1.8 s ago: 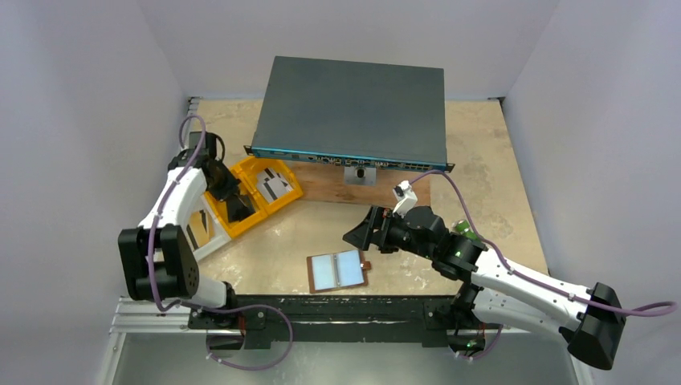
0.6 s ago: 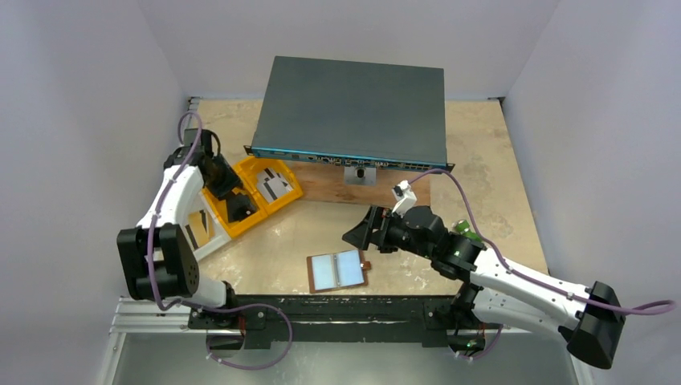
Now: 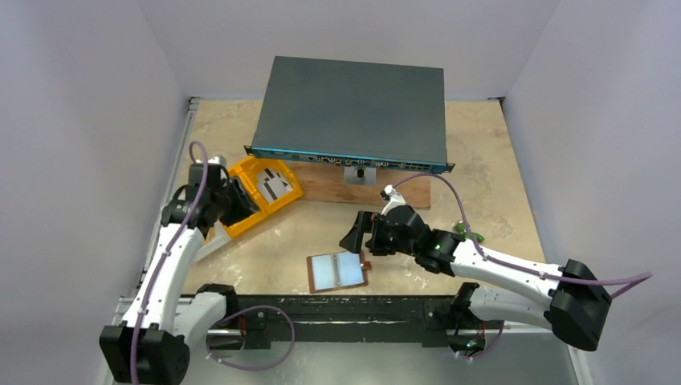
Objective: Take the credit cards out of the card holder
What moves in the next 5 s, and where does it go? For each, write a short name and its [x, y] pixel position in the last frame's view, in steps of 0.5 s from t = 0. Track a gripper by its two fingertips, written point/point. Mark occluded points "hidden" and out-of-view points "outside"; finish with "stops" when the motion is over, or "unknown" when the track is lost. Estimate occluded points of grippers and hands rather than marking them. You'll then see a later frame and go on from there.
brown card holder with clear sleeves: [337, 270] [337, 270] [337, 271] [335, 271] [330, 271] stops
robot's left gripper: [250, 214]/[259, 209] [293, 254]/[302, 252] [287, 252]/[296, 250] [286, 250]/[295, 248] [292, 251]/[299, 249] [301, 261]/[304, 261] [305, 265]/[305, 265] [307, 267]/[310, 267] [315, 266]/[315, 266] [315, 266]/[315, 266] [319, 262]/[319, 262]
robot's right gripper: [341, 242]/[364, 243] [327, 258]/[351, 256] [315, 267]/[334, 264] [318, 270]/[331, 267] [319, 270]/[324, 268] [321, 269]/[321, 269] [322, 269]/[322, 269] [322, 269]/[322, 269] [322, 269]/[322, 269] [323, 264]/[329, 265] [334, 260]/[340, 261]

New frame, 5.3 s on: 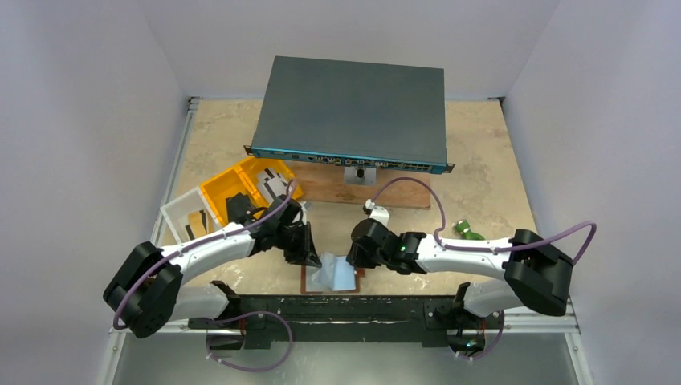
robot's left gripper: [321, 265]/[321, 265] [329, 264]/[329, 264] [341, 268]/[345, 267] [341, 266]/[353, 264] [343, 261]/[358, 259] [318, 255]/[331, 253] [294, 266]/[299, 264] [291, 264]/[295, 262] [297, 267]/[301, 266] [310, 274]/[311, 274] [319, 271]/[319, 271]
robot's right gripper: [348, 258]/[351, 258] [353, 261]/[353, 261] [351, 260]/[351, 260] [356, 256]/[356, 256] [359, 254]/[360, 254] [342, 261]/[347, 260] [314, 274]/[323, 271] [312, 282]/[323, 277] [317, 280]/[322, 279] [323, 277]/[323, 277] [333, 270]/[333, 270]

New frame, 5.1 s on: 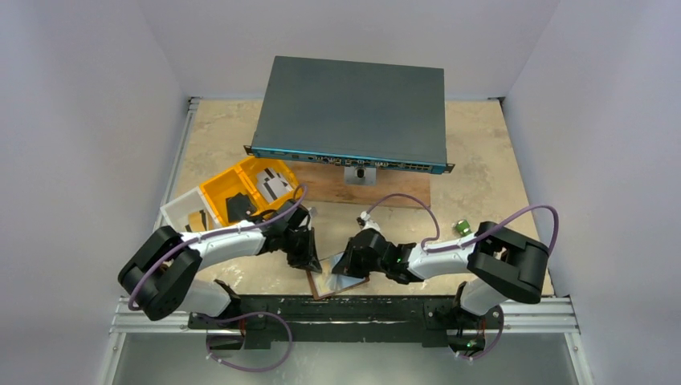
brown card holder with clear sleeves: [336, 273] [338, 270] [341, 267] [348, 262] [348, 262] [347, 262] [347, 262] [347, 266] stops
gold credit card: [323, 278] [327, 275] [329, 272] [336, 266] stops
robot's left gripper: [321, 270]/[321, 270] [328, 269]/[328, 269] [332, 268]/[332, 268] [347, 258]/[348, 258] [349, 253]/[350, 253] [322, 263]/[323, 263] [323, 264]/[324, 264] [322, 266]/[323, 266] [321, 266]/[321, 266] [318, 267]/[319, 267] [323, 263]/[324, 263]
robot's right gripper: [334, 270]/[334, 270] [335, 264]/[335, 264] [333, 256]/[339, 258] [348, 247]/[358, 250] [357, 251]/[364, 252] [334, 260]/[341, 260] [335, 263]/[346, 262] [331, 268]/[341, 267] stops

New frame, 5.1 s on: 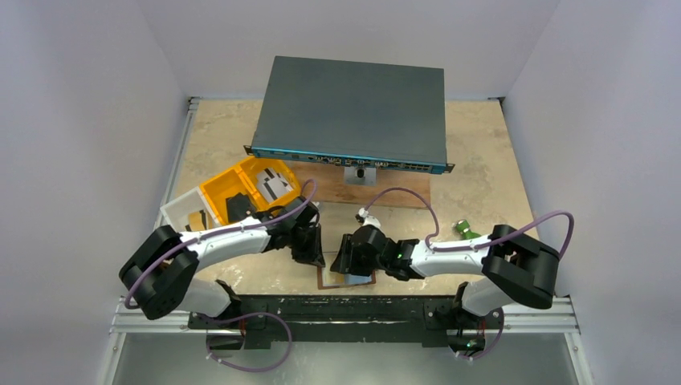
robot's right gripper: [332, 269]/[342, 270] [333, 268]/[342, 270] [342, 270]/[345, 271] [344, 271]/[346, 272] [345, 273]/[345, 273] [349, 269]/[349, 269] [344, 270]/[347, 271] [345, 271]/[346, 272] [346, 270]/[346, 270] [351, 271]/[352, 271] [345, 270]/[347, 271]

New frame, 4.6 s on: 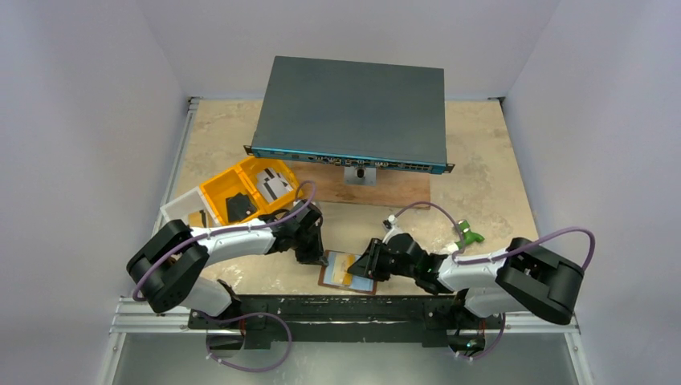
gold credit card: [343, 270] [343, 270] [351, 267] [356, 266] [348, 252] [337, 246] [332, 244] [328, 245] [286, 241] [225, 233] hidden
robot's left gripper: [325, 263]/[325, 263] [325, 263]/[325, 263] [324, 263]/[324, 263] [320, 262]/[320, 262] [311, 245]/[326, 243] [317, 246]/[328, 245] [326, 247]/[331, 247] [327, 248]/[327, 248] [288, 243]/[288, 243] [226, 225]/[226, 225] [194, 217]/[194, 217]
robot's right gripper: [349, 270]/[352, 271] [346, 271]/[346, 271] [355, 268]/[355, 268] [360, 266]/[360, 266] [352, 253]/[352, 253] [340, 245]/[340, 245] [336, 247]/[336, 247] [330, 244]/[339, 245] [334, 241]/[351, 243] [337, 243]/[355, 243] [339, 246]/[358, 245]

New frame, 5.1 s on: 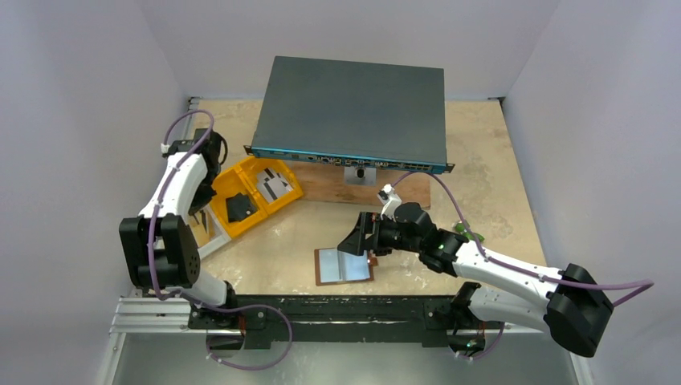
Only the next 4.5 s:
robot's left gripper: [192, 214]/[192, 214] [186, 219]/[195, 214] [194, 221]/[218, 205] [264, 229]/[287, 221] [269, 244]/[294, 236] [265, 251]/[290, 241] [267, 254]/[291, 243] [292, 255]/[300, 252] [312, 264]/[312, 264] [320, 269]/[320, 269]
robot's right gripper: [339, 246]/[358, 245] [338, 246]/[358, 245] [338, 245]/[359, 244] [339, 242]/[362, 242] [321, 257]/[338, 254] [321, 266]/[338, 262] [324, 267]/[334, 264] [326, 266]/[326, 266] stops

